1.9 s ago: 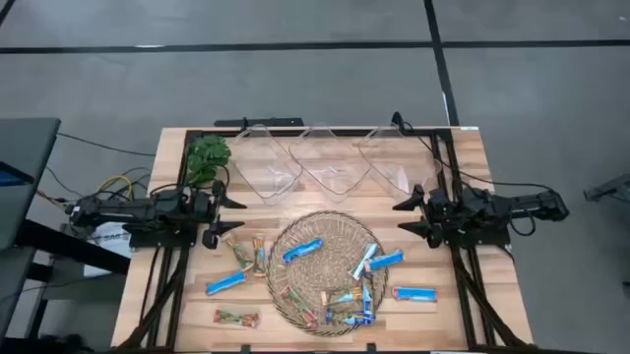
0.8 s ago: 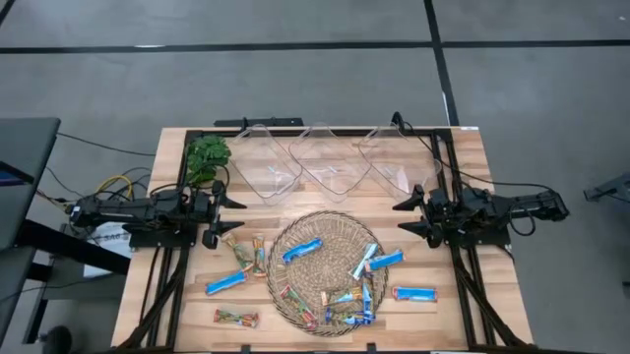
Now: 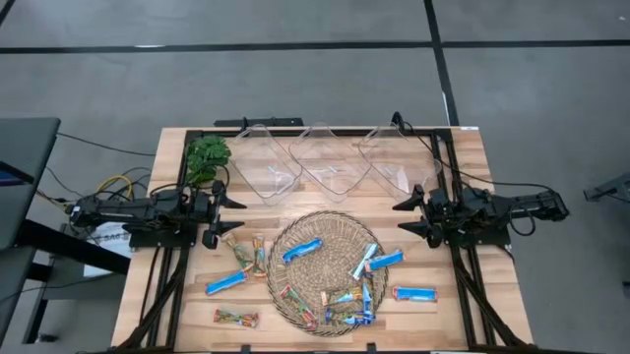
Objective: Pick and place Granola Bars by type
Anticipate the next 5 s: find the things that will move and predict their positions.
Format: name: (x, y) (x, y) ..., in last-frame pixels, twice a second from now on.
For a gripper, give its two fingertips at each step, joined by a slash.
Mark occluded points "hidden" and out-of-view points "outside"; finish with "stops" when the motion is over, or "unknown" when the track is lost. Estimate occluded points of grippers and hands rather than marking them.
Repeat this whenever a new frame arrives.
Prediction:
blue granola bar: (302, 250) (302, 250) (302, 250) (302, 250) (302, 250) (302, 250) (305, 247) (318, 234) (330, 221) (337, 205) (321, 180)
robot's left gripper: (247, 208)/(246, 223) (248, 209)/(247, 223) (257, 205)/(258, 220) (284, 229)/(284, 244) (292, 245)/(294, 259) (294, 245)/(296, 259) (296, 243)/(297, 253) (298, 249)/(298, 253) (324, 243)/(324, 245) (334, 207)/(335, 210) (322, 150)/(323, 152)

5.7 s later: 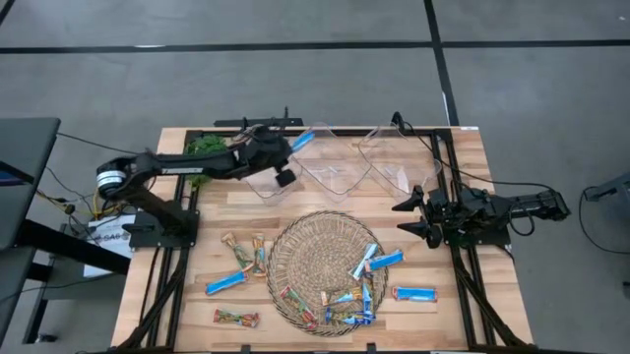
blue granola bar: (298, 145) (278, 158) (274, 174) (275, 184) stops
blue granola bar with red end: (226, 282) (226, 282) (226, 282) (226, 282) (226, 282) (226, 282) (226, 282) (228, 281) (229, 281) (248, 284) (285, 259)
robot's left gripper: (290, 150)/(291, 152) (265, 164)/(266, 166) (263, 168)/(266, 175) (261, 196)/(262, 207) (242, 244)/(240, 255) (222, 258)/(225, 269) (225, 275)/(228, 285) (229, 274)/(232, 284) (231, 276)/(232, 281) (249, 292)/(249, 293) (297, 261)/(297, 262)

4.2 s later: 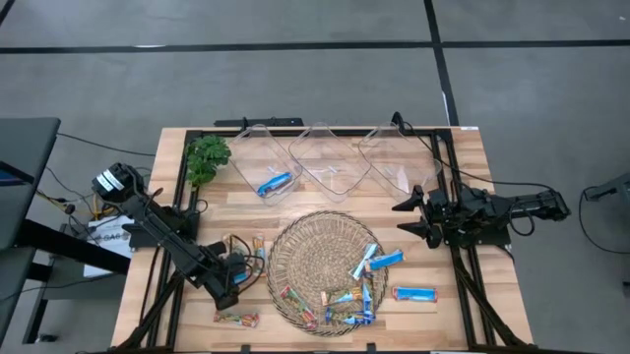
blue granola bar with red end: (229, 281) (260, 285) (301, 241) (309, 205) (320, 163) (356, 146) (382, 146) (383, 152) (385, 158) stops
robot's left gripper: (233, 279)/(233, 280) (265, 284)/(265, 286) (312, 239)/(312, 241) (318, 196)/(318, 198) (326, 162)/(327, 163) (360, 145)/(361, 146) (384, 146)/(384, 147) (388, 145)/(388, 152) (385, 130)/(387, 148) (383, 145)/(385, 162) (357, 190)/(355, 208)

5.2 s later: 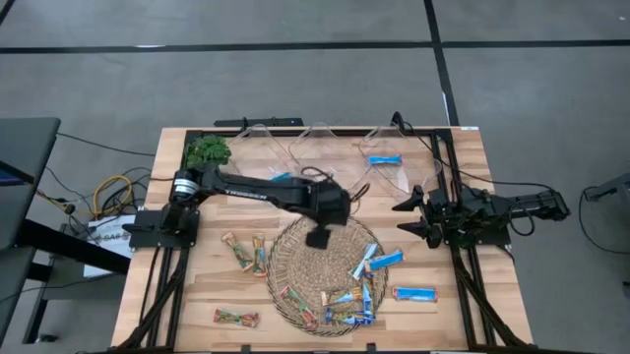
green and red granola bar: (235, 318) (235, 318) (235, 318) (235, 318) (235, 318) (235, 318) (235, 318) (236, 317) (263, 315) (300, 278) (332, 222)
robot's left gripper: (334, 213)/(330, 230) (292, 232)/(291, 249) (249, 240)/(253, 256) (234, 267)/(234, 285) (224, 295)/(221, 314) (230, 303)/(226, 323) (232, 305)/(230, 322) (233, 307)/(232, 314) (266, 313)/(264, 320) (319, 266)/(320, 273) (339, 213)/(341, 220)

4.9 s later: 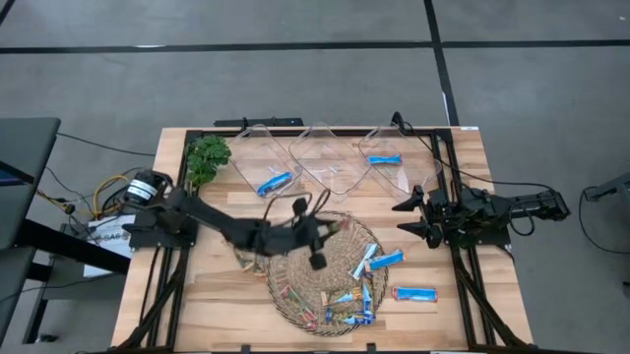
green and red granola bar: (331, 229) (338, 191) (341, 176) (343, 175) (350, 173) (354, 171) (354, 170) (354, 169) (356, 168) (372, 154) (398, 148)
robot's left gripper: (337, 221)/(340, 228) (341, 187)/(344, 193) (344, 172)/(346, 178) (345, 173)/(347, 179) (351, 173)/(353, 179) (353, 171)/(356, 177) (352, 171)/(354, 177) (352, 171)/(354, 177) (350, 168)/(353, 175) (344, 157)/(352, 174) (342, 158)/(350, 177)
robot's right gripper: (397, 226)/(392, 210) (397, 226)/(392, 210) (397, 226)/(392, 210) (397, 223)/(392, 207) (398, 191)/(399, 176) (378, 181)/(384, 164) (359, 176)/(365, 158) (349, 171)/(354, 156) (351, 165)/(352, 163) (364, 149)/(365, 148) (392, 133)/(394, 132)

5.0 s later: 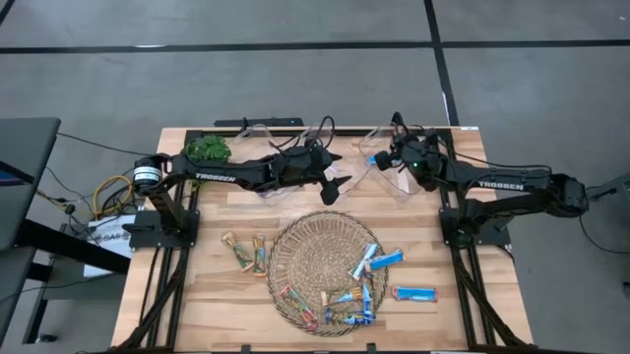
green and red granola bar: (398, 148) (400, 151) (400, 167) hidden (401, 171) stops
robot's left gripper: (342, 158)/(350, 177) (342, 159)/(350, 177) (342, 160)/(350, 179) (342, 166)/(349, 185) (326, 212)/(323, 232) (304, 226)/(307, 246) (309, 221)/(314, 241) (298, 228)/(307, 245) (258, 244)/(274, 258) (248, 242)/(267, 250) (247, 246)/(263, 251)
robot's right gripper: (392, 133)/(394, 132) (393, 137)/(399, 134) (387, 141)/(402, 133) (364, 169)/(372, 156) (370, 187)/(372, 171) (375, 208)/(375, 192) (397, 219)/(393, 201) stops

